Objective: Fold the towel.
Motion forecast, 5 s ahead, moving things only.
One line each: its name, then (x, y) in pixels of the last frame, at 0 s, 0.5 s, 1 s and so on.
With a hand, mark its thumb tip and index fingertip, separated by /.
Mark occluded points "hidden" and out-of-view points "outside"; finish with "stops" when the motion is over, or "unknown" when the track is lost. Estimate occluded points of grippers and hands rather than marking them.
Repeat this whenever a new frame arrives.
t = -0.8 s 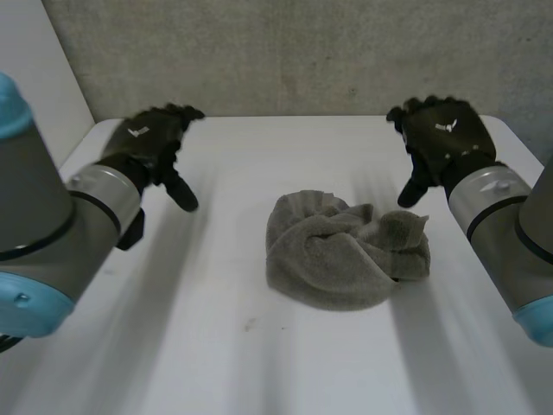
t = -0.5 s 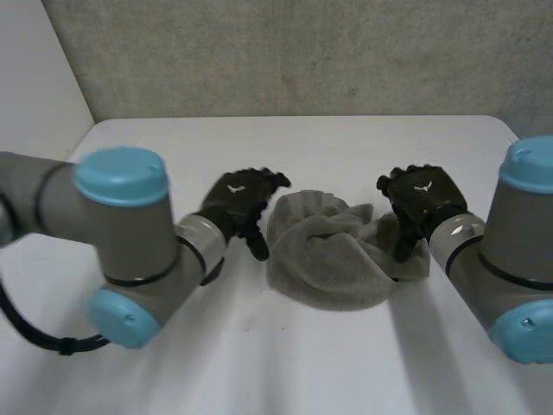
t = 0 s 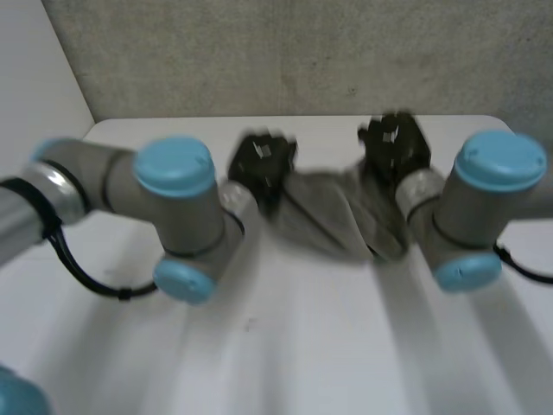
gray towel: (339, 212) (276, 225) (286, 240) (291, 249) (308, 238) (326, 225) (309, 236) (292, 247) (277, 244) (271, 232) (295, 197)
left robot hand: (270, 210)/(292, 160) (236, 298)/(259, 232) (252, 247)/(275, 195) (256, 225)/(279, 188) (221, 220)/(242, 195) (183, 199)/(203, 172) (191, 204)/(209, 178) (199, 209)/(216, 184) (192, 206)/(210, 180) (183, 196)/(201, 170) (182, 167)/(196, 140)
right robot hand: (377, 180)/(363, 143) (366, 169)/(349, 125) (383, 225)/(363, 182) (396, 256)/(375, 214) (422, 222)/(403, 182) (442, 191)/(424, 146) (410, 225)/(392, 166) (378, 258)/(360, 185) (372, 243)/(356, 192) (375, 215)/(360, 186) (385, 182)/(367, 145)

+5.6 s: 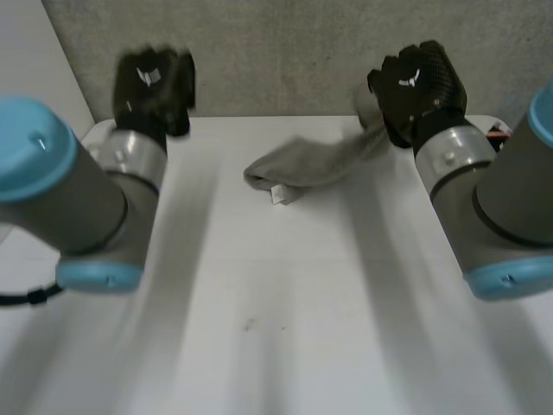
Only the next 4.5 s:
gray towel: (324, 156) (367, 188) (361, 221) (316, 248) (288, 267) (287, 270) (287, 270) (287, 268) (306, 220) (297, 169)
left robot hand: (181, 132)/(190, 105) (251, 182)/(275, 121) (278, 211)/(299, 182) (248, 275)/(265, 233) (235, 281)/(254, 230) (238, 257)/(262, 218) (230, 265)/(254, 239) (220, 273)/(244, 243) (168, 193)/(188, 159) (164, 105)/(176, 80)
right robot hand: (397, 143)/(375, 97) (403, 170)/(370, 117) (401, 204)/(356, 137) (387, 233)/(352, 181) (380, 265)/(346, 218) (383, 287)/(343, 235) (385, 296)/(345, 241) (394, 283)/(361, 235) (443, 205)/(415, 168) (423, 115)/(406, 83)

